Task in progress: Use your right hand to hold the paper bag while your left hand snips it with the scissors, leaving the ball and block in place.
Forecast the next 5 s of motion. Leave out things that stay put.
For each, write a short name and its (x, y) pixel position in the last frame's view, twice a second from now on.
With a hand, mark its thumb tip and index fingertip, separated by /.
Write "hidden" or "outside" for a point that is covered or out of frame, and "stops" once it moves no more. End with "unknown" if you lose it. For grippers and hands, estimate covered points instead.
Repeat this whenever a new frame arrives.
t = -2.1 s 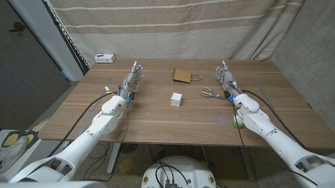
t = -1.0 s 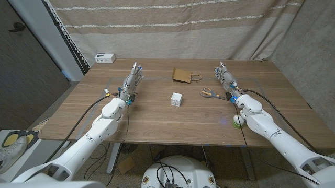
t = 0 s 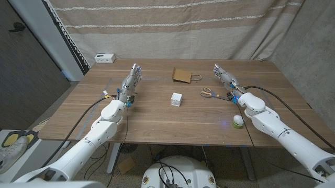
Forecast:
right robot hand: (216, 64)/(215, 68) (214, 66)/(215, 69) (213, 68)/(216, 69) (211, 70)/(216, 69) (211, 72)/(216, 70) (210, 74)/(216, 70) (210, 75)/(216, 71) (210, 76)/(216, 71) (211, 77)/(218, 72) stops

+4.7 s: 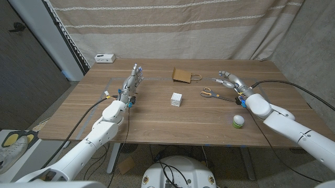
right robot hand: (212, 79)/(219, 73) (212, 80)/(219, 73) (211, 82)/(218, 74) (211, 83)/(217, 75) (211, 85)/(217, 77) (211, 87)/(217, 78) (211, 89)/(217, 79) (211, 90)/(217, 81) (211, 92)/(218, 82) (211, 93)/(218, 84) (211, 95)/(218, 85)

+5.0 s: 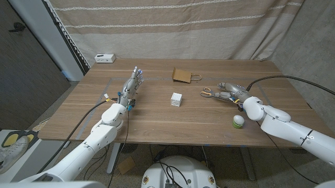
right robot hand: (211, 95)/(218, 85) (213, 96)/(218, 86) (214, 96)/(220, 88) (215, 97)/(221, 90) (214, 98)/(221, 91) (214, 98)/(220, 92) stops

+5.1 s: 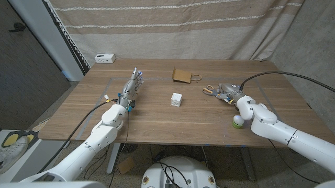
scissors with yellow and grey handles: (216, 94) (215, 95) (213, 95) (211, 92) (210, 88) (209, 85) (207, 84) (207, 83) (208, 82) (209, 81) (209, 79)
right robot hand: (216, 96)/(217, 92) (216, 98)/(217, 93) (215, 97)/(215, 93) (214, 94)/(214, 89) (213, 91)/(213, 85) (212, 88)/(212, 81) (212, 86)/(211, 79) (213, 85)/(211, 79) (214, 84)/(212, 79) (215, 83)/(212, 80) (216, 82)/(213, 79)

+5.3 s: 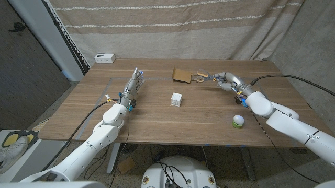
scissors with yellow and grey handles: (209, 78) (207, 78) (206, 78) (205, 77) (203, 75) (200, 74) (198, 74) (196, 75) (194, 76) (192, 78) (192, 78)
left robot hand: (137, 68)/(141, 70) (136, 67)/(141, 70) (136, 67)/(141, 70) (136, 67)/(141, 70) (135, 68)/(140, 71) (134, 68)/(140, 71) (133, 68)/(139, 71) (134, 66)/(140, 68) (137, 65)/(141, 65) (143, 65)/(144, 63) (150, 67)/(147, 61)
right robot hand: (216, 81)/(213, 77) (214, 81)/(211, 76) (214, 79)/(210, 75) (213, 77)/(209, 73) (211, 75)/(207, 71) (209, 73)/(205, 69) (207, 73)/(203, 69) (204, 73)/(200, 70) (203, 74)/(198, 70) (201, 75)/(196, 71) (201, 75)/(195, 72)

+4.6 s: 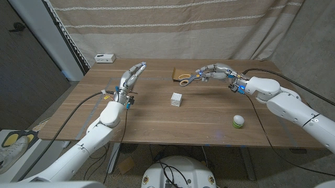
left robot hand: (145, 65)/(145, 63) (151, 67)/(148, 61) (155, 69)/(150, 60) (159, 70)/(154, 62) (161, 73)/(157, 65) (164, 76)/(160, 68) (166, 77)/(164, 69) (168, 78)/(166, 70) (170, 78)/(168, 70) (171, 78)/(169, 70) (172, 79)/(171, 72)
right robot hand: (201, 75)/(196, 72) (200, 75)/(195, 72) (200, 75)/(195, 72) (200, 75)/(195, 73) (200, 75)/(195, 73) (199, 75)/(194, 73) (198, 75)/(193, 72) (197, 73)/(191, 71) (196, 72)/(190, 70) stops

